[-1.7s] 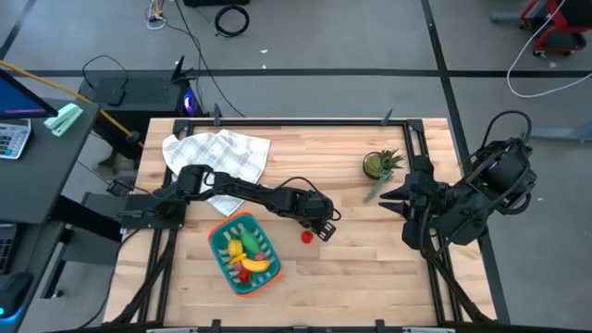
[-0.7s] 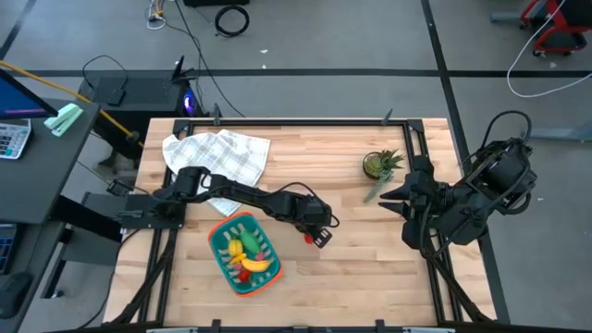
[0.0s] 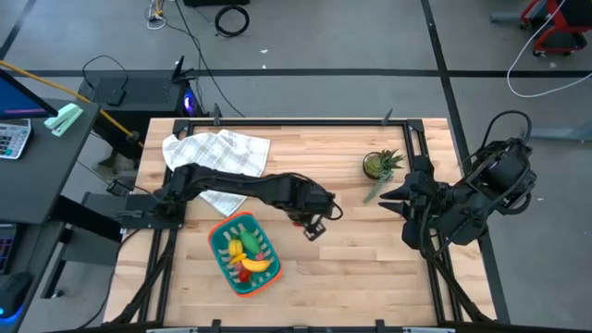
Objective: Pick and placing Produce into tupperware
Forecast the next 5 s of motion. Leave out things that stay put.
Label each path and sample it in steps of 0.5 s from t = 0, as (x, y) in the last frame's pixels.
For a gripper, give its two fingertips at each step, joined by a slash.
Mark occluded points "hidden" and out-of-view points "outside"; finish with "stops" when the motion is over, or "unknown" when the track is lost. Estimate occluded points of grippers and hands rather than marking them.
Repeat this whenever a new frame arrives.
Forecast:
red toy strawberry: (299, 221) hidden hidden hidden (254, 277) stops
robot's left gripper: (307, 216)/(307, 217) (270, 247)/(271, 247) (247, 263)/(247, 263) (251, 259)/(258, 262) (265, 252)/(275, 260) (255, 198)/(263, 207) (180, 125)/(184, 133) (159, 121)/(164, 126) (179, 133)/(179, 138) (193, 154)/(189, 164) (208, 173)/(203, 183)
robot's right gripper: (379, 204)/(381, 197) (379, 204)/(381, 197) (379, 204)/(380, 198) (379, 208)/(380, 201) (377, 206)/(378, 200) (384, 203)/(384, 197) (424, 145)/(425, 139) (405, 155)/(407, 150) (396, 180)/(395, 174) (370, 174)/(368, 169) (349, 171)/(347, 167)

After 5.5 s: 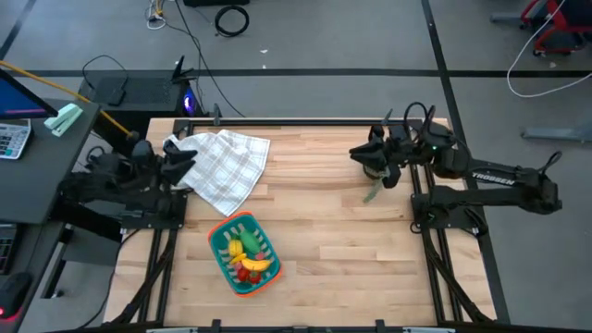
robot's left gripper: (198, 152)/(196, 161) (216, 167)/(214, 176) (216, 164)/(215, 173) (216, 157)/(216, 165) (219, 160)/(220, 168) (224, 164)/(225, 172) (231, 173)/(232, 181) (234, 181)/(236, 189) (234, 180)/(236, 188) (234, 180)/(236, 188) (231, 177)/(232, 185)
robot's right gripper: (350, 156)/(349, 151) (337, 163)/(337, 160) (354, 165)/(353, 161) (361, 173)/(359, 170) (359, 174)/(358, 170) (359, 172)/(358, 169) (359, 173)/(358, 170) (359, 173)/(358, 170) (369, 170)/(368, 167) (397, 164)/(395, 160) (403, 163)/(400, 159)

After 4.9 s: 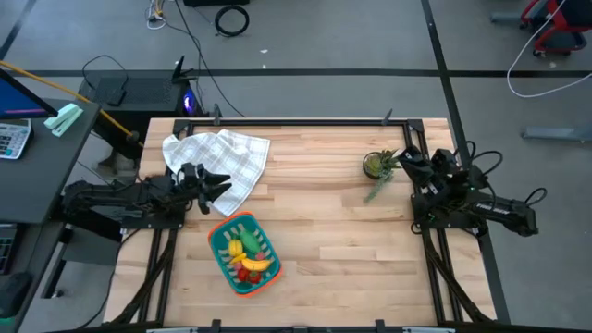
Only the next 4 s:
robot's right gripper: (403, 163)/(400, 159) (403, 163)/(400, 159) (385, 184)/(383, 179) (374, 175)/(374, 171) stops

